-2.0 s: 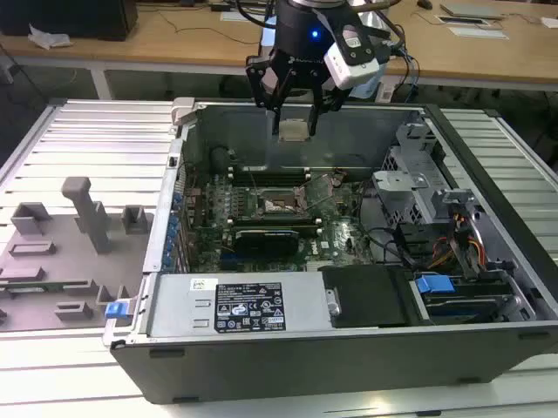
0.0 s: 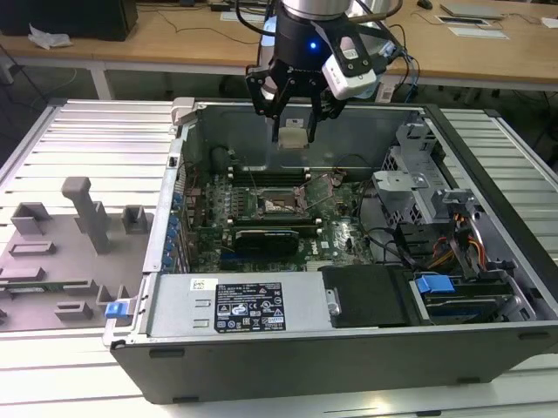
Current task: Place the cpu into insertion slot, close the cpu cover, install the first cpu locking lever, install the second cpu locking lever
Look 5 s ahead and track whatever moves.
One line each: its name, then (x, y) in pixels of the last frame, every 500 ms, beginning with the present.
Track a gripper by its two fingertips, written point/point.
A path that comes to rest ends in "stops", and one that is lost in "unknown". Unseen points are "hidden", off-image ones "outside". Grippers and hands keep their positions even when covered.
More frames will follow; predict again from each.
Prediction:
silver cpu chip: (293, 138) (293, 140) (292, 143) (292, 146) (291, 149) (291, 152) (290, 155) (289, 160) (289, 164) stops
gripper: (310, 141)/(280, 139) (309, 144)/(279, 143) (309, 146)/(279, 144) (308, 148)/(279, 147) (308, 151)/(279, 150) (307, 154)/(279, 153) (307, 157)/(278, 156) (306, 162)/(278, 161) (306, 167)/(278, 166) stops

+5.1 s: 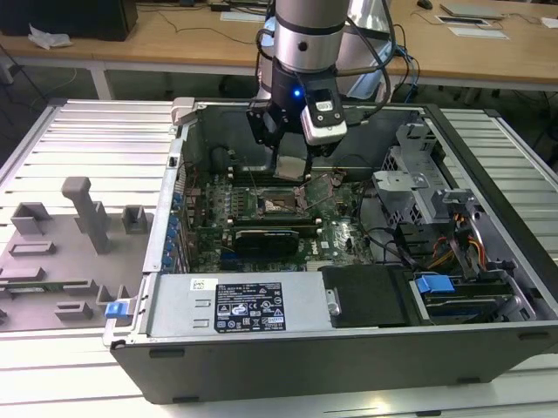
gripper: (308, 171)/(280, 166) (308, 173)/(282, 166) (309, 175)/(283, 166) (309, 176)/(284, 166) (309, 178)/(286, 166) (309, 179)/(287, 166) (309, 181)/(288, 167) (308, 183)/(290, 167) (308, 185)/(292, 168) stops

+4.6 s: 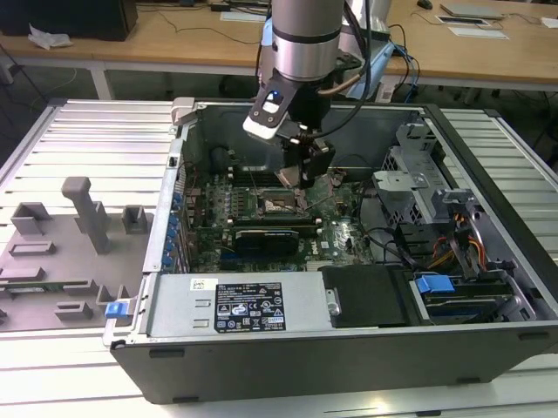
silver cpu chip: (293, 176) (293, 177) (293, 179) (292, 181) (291, 183) (289, 185) (288, 186) (286, 188) (285, 189) stops
gripper: (307, 187)/(294, 169) (306, 189)/(296, 171) (304, 191)/(297, 172) (303, 194)/(298, 175) (299, 196)/(295, 177) (298, 198)/(294, 179) (297, 199)/(294, 181) (295, 200)/(292, 181) (294, 200)/(290, 182) stops

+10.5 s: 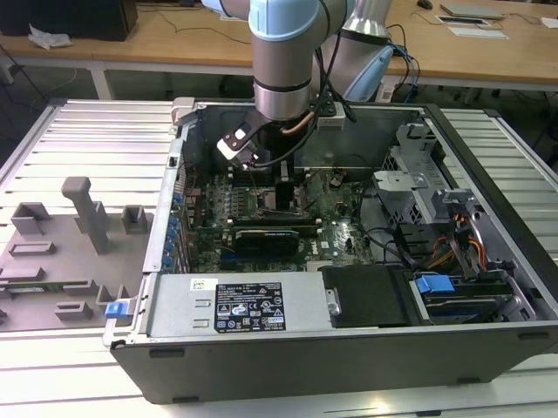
gripper: (285, 208)/(283, 187) (285, 207)/(284, 189) (285, 203)/(284, 193) (284, 198)/(284, 198) (284, 198)/(284, 198) (285, 197)/(285, 197) (285, 192)/(285, 192) (286, 184)/(286, 184) (287, 179)/(287, 179) stops

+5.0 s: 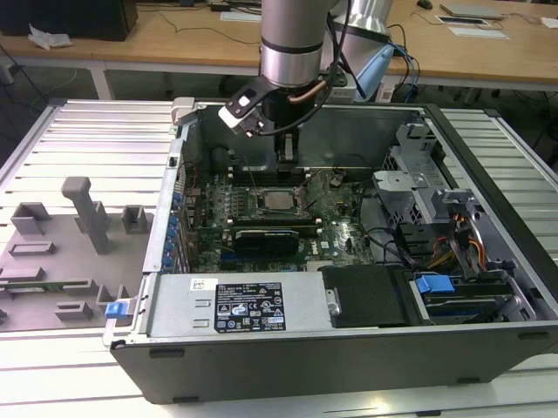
gripper: (286, 179)/(286, 179) (287, 178)/(287, 178) (287, 178)/(287, 178) (287, 178)/(287, 178) (287, 177)/(287, 176) (287, 176)/(287, 176) (291, 176)/(291, 176) (294, 176)/(294, 176) (299, 176)/(299, 176) (303, 176)/(303, 176) (307, 176)/(307, 176)

